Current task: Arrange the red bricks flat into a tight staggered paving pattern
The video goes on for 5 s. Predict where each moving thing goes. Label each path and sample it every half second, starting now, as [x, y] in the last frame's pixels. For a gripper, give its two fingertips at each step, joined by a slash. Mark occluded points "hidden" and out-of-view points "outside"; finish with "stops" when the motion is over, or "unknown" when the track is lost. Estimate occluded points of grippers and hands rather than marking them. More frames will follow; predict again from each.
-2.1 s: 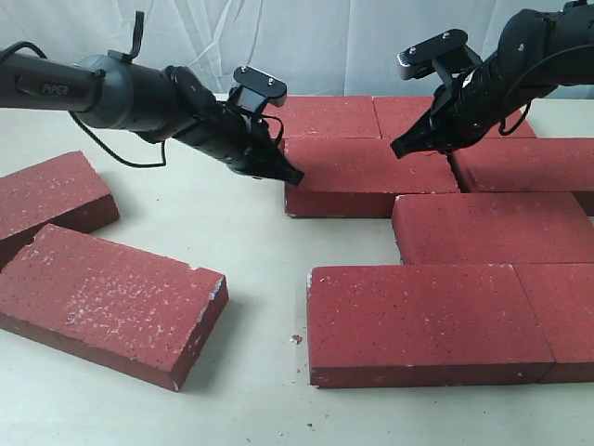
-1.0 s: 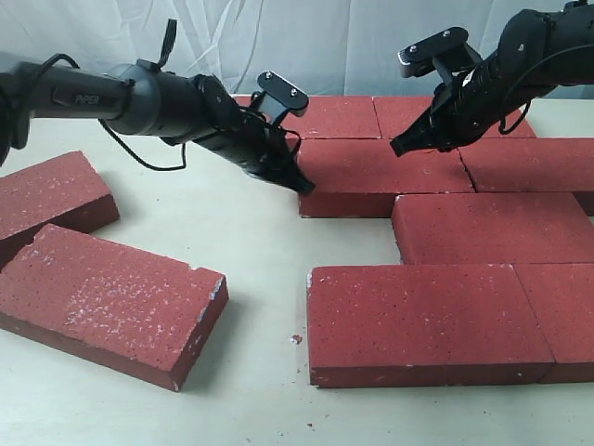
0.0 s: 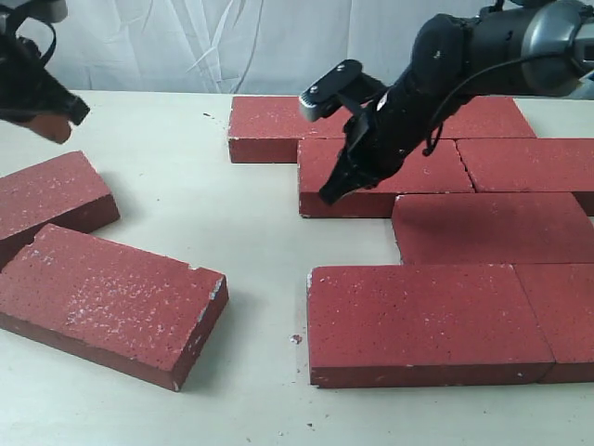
white-speckled red brick: [108, 303] [108, 303] [108, 303] [107, 303] [121, 296] [158, 281] [171, 273] [174, 271] [174, 271] [174, 270] [179, 266]
robot's left gripper: [62, 138]/[63, 138] outside [13, 245]/[13, 245] outside [22, 264]/[22, 264] [65, 250]/[66, 250] [70, 249]/[71, 249] [34, 256]/[35, 256] [64, 276]/[64, 276] [76, 267]/[76, 267] [82, 254]/[83, 254]
robot's right gripper: [339, 190]/[339, 190] [229, 292]/[229, 292] [184, 389]/[184, 389] [136, 412]/[136, 412] [149, 393]/[149, 393] [191, 366]/[191, 366] [228, 327]/[228, 327] [293, 238]/[293, 238] [306, 228]/[306, 228] [298, 225]/[298, 225] [292, 227]/[292, 227]

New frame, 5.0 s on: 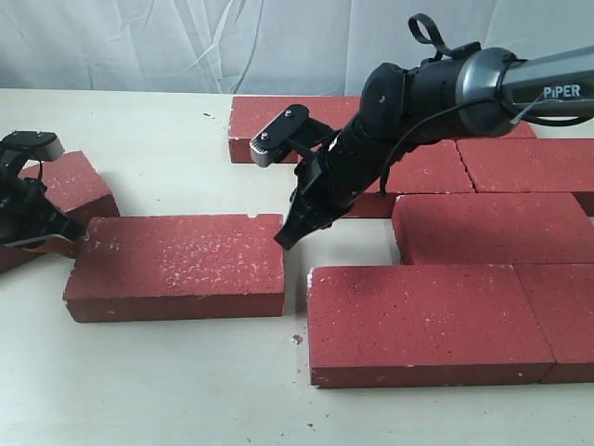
white-speckled red brick: [179, 266] [185, 264] [188, 261] [191, 259] [193, 257] [202, 250] [211, 246] [211, 246] [211, 245] [213, 242] [217, 242]
robot's left gripper: [82, 254]/[83, 254] [90, 246]/[91, 246] [95, 234]/[96, 234] [98, 230]/[98, 230] [96, 254]/[96, 255] [106, 240]/[106, 240] [120, 232]/[120, 232] [90, 230]/[90, 230] [112, 240]/[113, 240] [117, 239]/[117, 240] [121, 241]/[121, 241]
robot's right gripper: [292, 227]/[292, 227] [290, 244]/[290, 244] [285, 226]/[285, 226] [291, 220]/[291, 220] [228, 320]/[228, 320] [247, 301]/[247, 301] [247, 273]/[247, 273] [259, 309]/[259, 309] [272, 301]/[272, 301] [284, 290]/[284, 290] [294, 286]/[294, 286]

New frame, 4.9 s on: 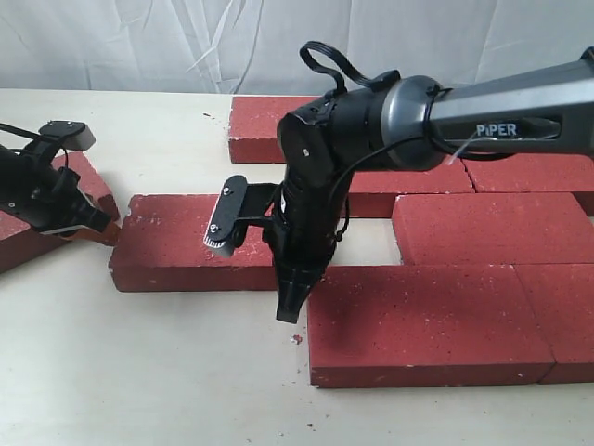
white-speckled red brick: [217, 242] [217, 242] [224, 242] [261, 242] [292, 242] [303, 242] stops
robot's left gripper: [120, 241]/[121, 241] [112, 241]/[112, 241] [130, 240]/[130, 240] [164, 241]/[165, 241] [195, 240]/[195, 240] [206, 237]/[207, 237] [216, 243]/[217, 243] [199, 251]/[199, 251] [171, 187]/[172, 187] [141, 87]/[141, 87] outside
robot's right gripper: [294, 286]/[294, 286] [351, 233]/[351, 233] [373, 187]/[373, 187] [373, 187]/[373, 187] [372, 187]/[372, 187] [371, 187]/[371, 187] [371, 187]/[371, 187] [370, 183]/[370, 183] [368, 178]/[368, 178] [361, 176]/[361, 176] [360, 178]/[360, 178]

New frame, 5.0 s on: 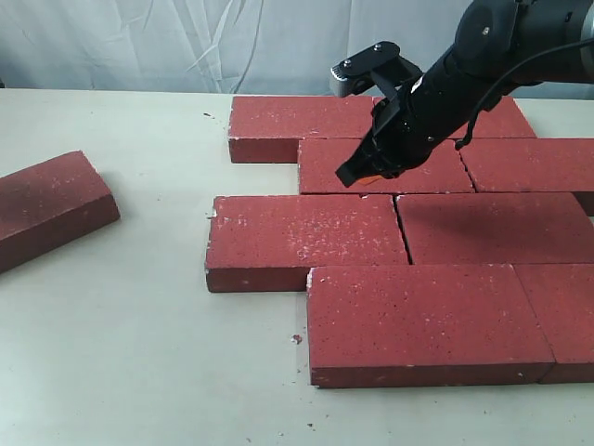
smooth red brick: [26, 210] [29, 209] [50, 203] [85, 193] [85, 193] [86, 193] [87, 192] [89, 191] [99, 190] [119, 189] [126, 190]
robot's left gripper: outside outside outside outside [5, 125]/[6, 125] outside outside outside [5, 193]/[6, 193] [25, 177]/[25, 177] [17, 154]/[18, 154]
robot's right gripper: [360, 178]/[360, 178] [359, 175]/[359, 175] [358, 170]/[358, 170] [342, 175]/[342, 175] [275, 174]/[275, 174] [199, 115]/[199, 115] [198, 162]/[198, 162] [182, 172]/[182, 172] [189, 179]/[189, 179] [217, 193]/[217, 193] [227, 134]/[227, 134]

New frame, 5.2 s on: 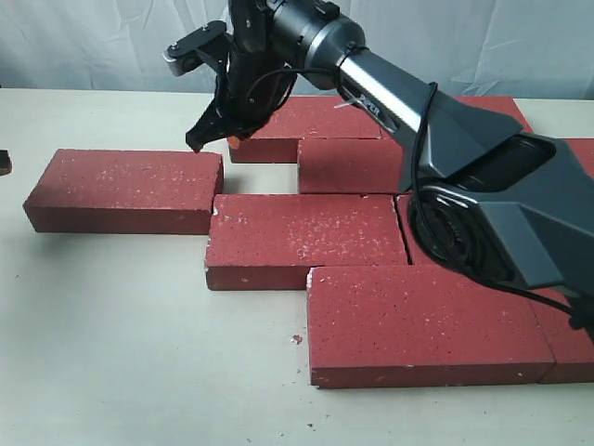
white-speckled red brick: [305, 241] [305, 241] [305, 241] [305, 241] [306, 240] [307, 240] [307, 240] [301, 241] [295, 242] stops
smooth red brick: [129, 190] [129, 190] [129, 190] [130, 188] [132, 184] [134, 183] [135, 181] [138, 177] [141, 174] [144, 173] [148, 172]
robot's left gripper: [7, 165]/[8, 165] outside [14, 178]/[14, 178] [37, 188]/[38, 188] [43, 185]/[44, 185] [29, 185]/[30, 185] [58, 181]/[58, 181] [58, 178]/[58, 178] [68, 176]/[69, 176] stops
robot's right gripper: [232, 143]/[232, 143] [121, 199]/[121, 199] [158, 242]/[158, 242] [176, 216]/[176, 216] [159, 187]/[159, 187] [233, 154]/[233, 154] [226, 173]/[226, 173] [219, 156]/[219, 156] [229, 174]/[229, 174] [224, 183]/[224, 183] [222, 192]/[222, 192]

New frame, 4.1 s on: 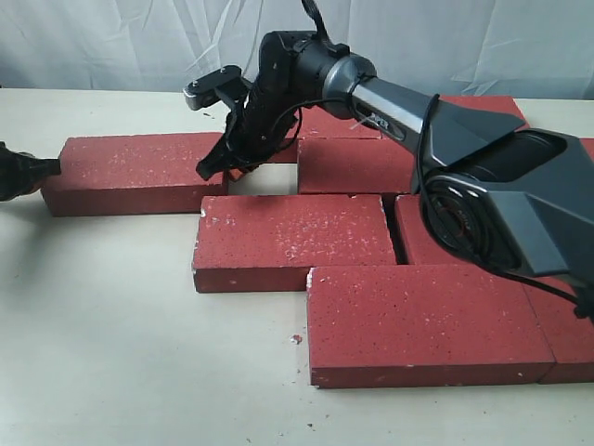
smooth red brick: [141, 173] [145, 172] [149, 172] [153, 173] [160, 176] [163, 178] [168, 178] [184, 177] [209, 177] [214, 177] [214, 177]
robot's left gripper: [68, 176]/[69, 176] [67, 175]/[67, 175] [68, 172]/[68, 172] [77, 171]/[78, 171] [81, 171]/[81, 171] [76, 180]/[76, 180] [87, 178]/[87, 178] [107, 174]/[107, 174] [135, 175]/[136, 175] [129, 172]/[129, 172] [74, 159]/[75, 159]
robot's right gripper: [228, 177]/[228, 177] [222, 184]/[222, 184] [227, 190]/[227, 190] [247, 172]/[247, 172] [274, 166]/[274, 166] [320, 155]/[320, 155] [374, 126]/[374, 126] [428, 129]/[428, 129] [426, 127]/[426, 127] [424, 125]/[424, 125] [423, 124]/[423, 124]

